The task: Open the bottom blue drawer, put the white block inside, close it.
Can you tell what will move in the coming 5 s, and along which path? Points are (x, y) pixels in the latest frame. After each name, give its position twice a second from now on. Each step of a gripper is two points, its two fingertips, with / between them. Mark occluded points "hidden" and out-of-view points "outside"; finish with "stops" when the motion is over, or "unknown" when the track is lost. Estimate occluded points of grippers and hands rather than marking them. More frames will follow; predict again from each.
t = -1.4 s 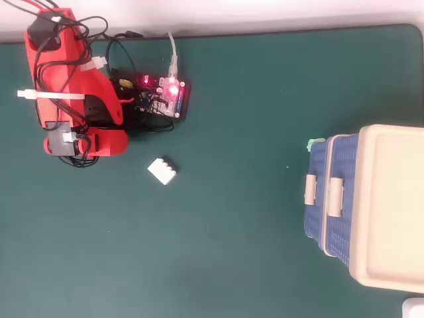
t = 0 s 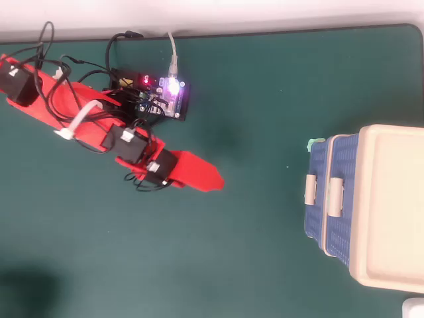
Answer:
blue drawer with beige handle: (347, 193) (347, 193) (346, 193) (339, 193) (324, 191) (314, 191) stops
red robot gripper: (223, 184)/(217, 184) (271, 185)/(263, 189) (309, 186)/(300, 192) (306, 188)/(299, 192) (293, 188)/(289, 191) (243, 186)/(236, 187) (181, 173)/(167, 177) (166, 152)/(134, 176) (179, 168)/(151, 184) (175, 168)/(154, 180) (173, 169)/(152, 180)

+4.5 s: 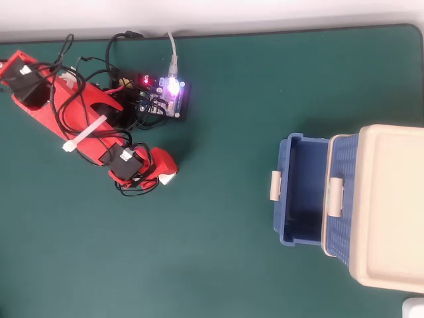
white block: (162, 171) (160, 173) (159, 187) (257, 198) (300, 186) (309, 183) (313, 184) hidden hidden hidden hidden
blue drawer with beige handle: (314, 191) (314, 191) (314, 191) (314, 191) (314, 191) (314, 191) (314, 191) (343, 193) (350, 194) stops
red robot gripper: (175, 168)/(154, 180) (173, 169)/(152, 180) (172, 181)/(152, 191) (273, 194)/(251, 199) (316, 185)/(292, 188) (293, 184)/(278, 186) (279, 187)/(271, 188) (313, 191)/(305, 191) (213, 202)/(205, 202) (121, 177)/(115, 176) (129, 140)/(124, 140)

